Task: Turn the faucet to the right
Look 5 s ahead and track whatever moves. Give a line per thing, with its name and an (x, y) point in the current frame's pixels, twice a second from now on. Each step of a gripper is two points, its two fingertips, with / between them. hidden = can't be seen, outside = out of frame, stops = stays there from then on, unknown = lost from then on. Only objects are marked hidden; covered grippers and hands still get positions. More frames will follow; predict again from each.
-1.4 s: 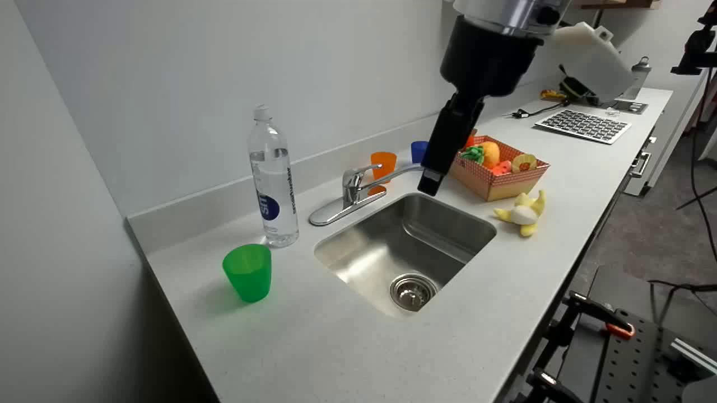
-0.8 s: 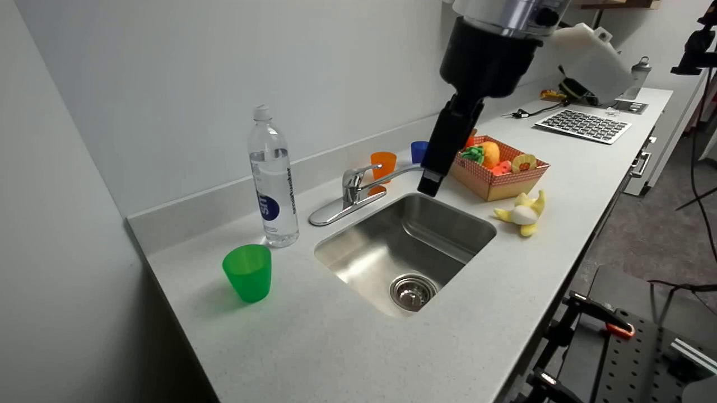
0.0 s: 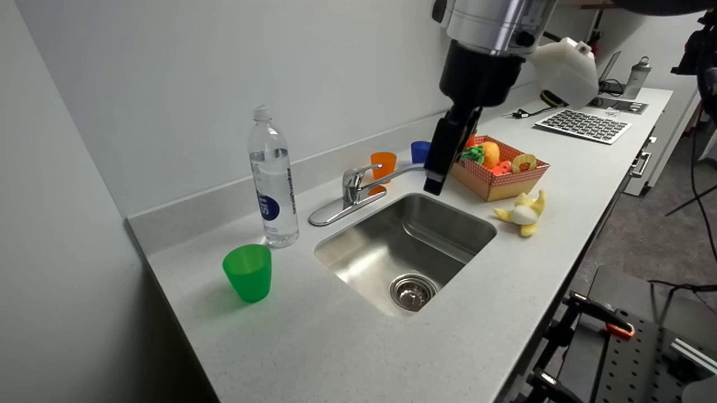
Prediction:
black robot gripper: (431, 193)/(438, 181) (429, 176)/(442, 166) (427, 160)/(447, 151) (423, 172)/(442, 160) (418, 184)/(437, 170) (412, 191)/(429, 176) (402, 190)/(415, 178) (402, 187)/(409, 178) (413, 181)/(414, 172) (423, 173)/(421, 165) (431, 167)/(428, 160)

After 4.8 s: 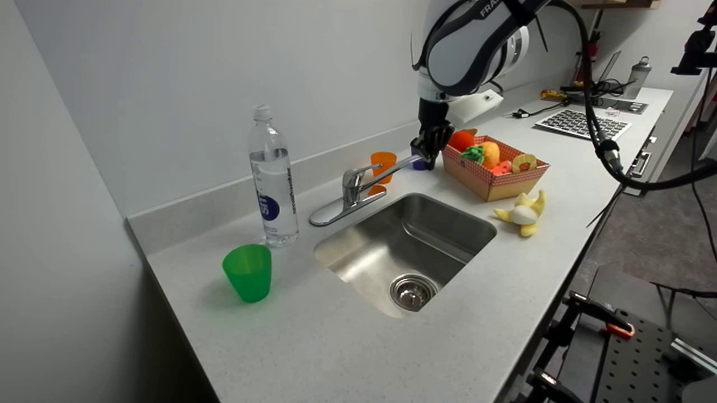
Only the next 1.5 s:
black robot gripper: (430, 169)/(427, 162) (432, 164)/(429, 158) (424, 160)/(421, 154) (414, 152)/(411, 147)

